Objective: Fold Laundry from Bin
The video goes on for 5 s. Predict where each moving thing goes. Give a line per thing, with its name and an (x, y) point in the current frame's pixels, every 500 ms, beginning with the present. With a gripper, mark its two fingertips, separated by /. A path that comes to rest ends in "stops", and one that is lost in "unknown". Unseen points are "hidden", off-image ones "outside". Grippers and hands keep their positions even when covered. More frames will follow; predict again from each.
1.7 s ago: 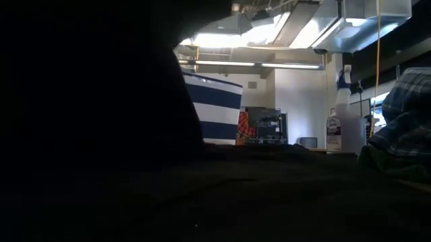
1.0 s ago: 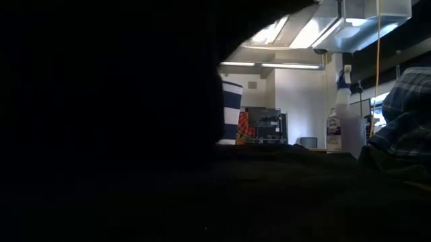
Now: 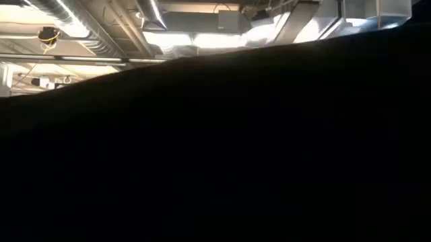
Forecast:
black garment: (209, 155) (209, 161) (209, 168) (209, 175) (173, 173) (145, 171) (143, 170) (138, 163) (138, 163) (141, 162) (147, 159)
robot's left gripper: outside outside (58, 113)/(5, 107) outside outside outside outside outside outside (50, 117)/(44, 122) (41, 165)/(38, 171)
robot's right gripper: outside outside outside outside (356, 48)/(333, 51) (254, 111)/(251, 109) (259, 149)/(259, 148) (280, 162)/(280, 162) (267, 144)/(267, 144) (254, 124)/(254, 124) (254, 127)/(254, 127)

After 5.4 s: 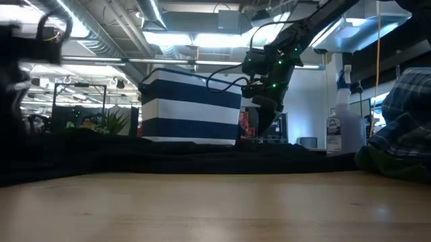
black garment: (152, 157) (152, 157) (152, 157) (152, 157) (152, 157) (152, 157) (154, 156) (168, 147) (182, 139) (176, 143) (171, 148)
robot's left gripper: (21, 147)/(19, 149) (100, 91)/(104, 91) (166, 108)/(171, 106) (160, 144)/(166, 142) (160, 151)/(167, 149) (171, 148)/(176, 145) (177, 141)/(177, 141) (215, 99)/(215, 99) (246, 55)/(246, 55) (263, 41)/(263, 41) (291, 77)/(293, 72)
robot's right gripper: (258, 131)/(258, 131) (254, 130)/(254, 130) (244, 122)/(244, 122) (234, 102)/(234, 102) (229, 99)/(229, 99) (228, 99)/(228, 99) (229, 100)/(229, 100) (249, 71)/(249, 71) (261, 68)/(261, 68) stops

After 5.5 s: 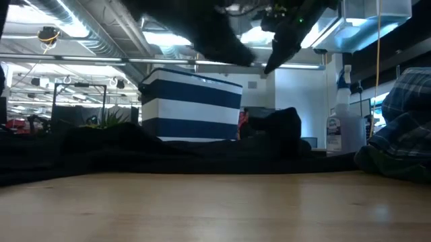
black garment: (165, 152) (165, 152) (165, 152) (165, 152) (163, 153) (159, 154) (155, 155) (157, 158) (160, 160) stops
robot's left gripper: (253, 61)/(255, 55) (178, 71)/(179, 66) (146, 76)/(143, 68) (130, 92)/(128, 83) (119, 101)/(117, 92) (115, 105)/(112, 99) (94, 104)/(85, 92) outside outside outside outside
robot's right gripper: (263, 68)/(263, 69) (263, 66)/(263, 67) (282, 121)/(270, 123) (279, 119)/(266, 122) (278, 136)/(265, 138) (300, 142)/(299, 142) (295, 124)/(295, 124) (310, 124)/(310, 124) (337, 118)/(337, 118) (350, 115)/(349, 115) (336, 100)/(325, 106)

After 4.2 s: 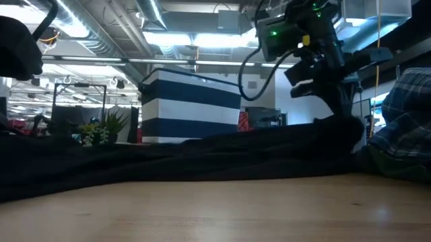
black garment: (162, 160) (163, 160) (163, 160) (163, 160) (161, 160) (151, 161) stops
robot's left gripper: outside outside (14, 79)/outside (90, 113)/(88, 111) (85, 142)/(84, 143) (85, 145)/(89, 148) (91, 142)/(96, 145) (99, 130)/(107, 131) (74, 144)/(84, 144) (65, 149)/(72, 151) (116, 124)/(121, 123)
robot's right gripper: (344, 117)/(344, 117) (346, 114)/(341, 117) (300, 101)/(292, 103) (269, 130)/(267, 130) (275, 151)/(272, 150) (283, 148)/(283, 148) (287, 147)/(288, 147) (286, 148)/(286, 147) (283, 148)/(283, 147) (299, 143)/(299, 142) (287, 121)/(287, 120)

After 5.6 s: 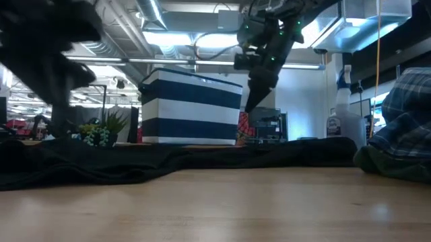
black garment: (150, 160) (150, 160) (150, 160) (150, 160) (150, 160) (136, 155) (113, 148) (106, 149) (126, 169) (138, 182) (138, 182)
robot's left gripper: (66, 109)/(55, 104) (14, 81)/outside (22, 111)/outside (35, 129)/outside (21, 156)/outside outside outside outside outside outside (40, 128)/(9, 132)
robot's right gripper: (246, 108)/(246, 108) (242, 106)/(242, 106) (242, 106)/(242, 106) (239, 104)/(239, 104) (239, 104)/(239, 104) (239, 104)/(239, 104) (238, 104)/(239, 104) (237, 103)/(237, 103) (237, 103)/(237, 103) (237, 103)/(237, 103) (243, 106)/(243, 106)

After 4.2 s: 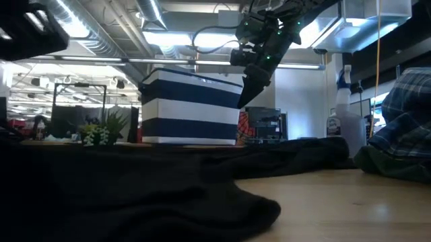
black garment: (138, 182) (138, 182) (135, 180) (127, 174) (142, 162) (145, 159) (149, 158) stops
robot's left gripper: outside outside (45, 156)/(22, 164) (34, 171)/(24, 177) (45, 147)/(42, 153) (55, 145)/(55, 150) (76, 129)/(80, 133) (124, 116)/(127, 114) (94, 131)/(89, 124) (64, 163)/(55, 160) (37, 178)/(26, 180)
robot's right gripper: (237, 103)/(237, 103) (237, 103)/(237, 103) (251, 109)/(251, 110) (282, 134)/(282, 134) (293, 141)/(293, 141) (300, 147)/(300, 146) (318, 146)/(319, 144) (291, 125)/(291, 125) (323, 142)/(320, 142) (329, 147)/(328, 147) (356, 156)/(356, 156)

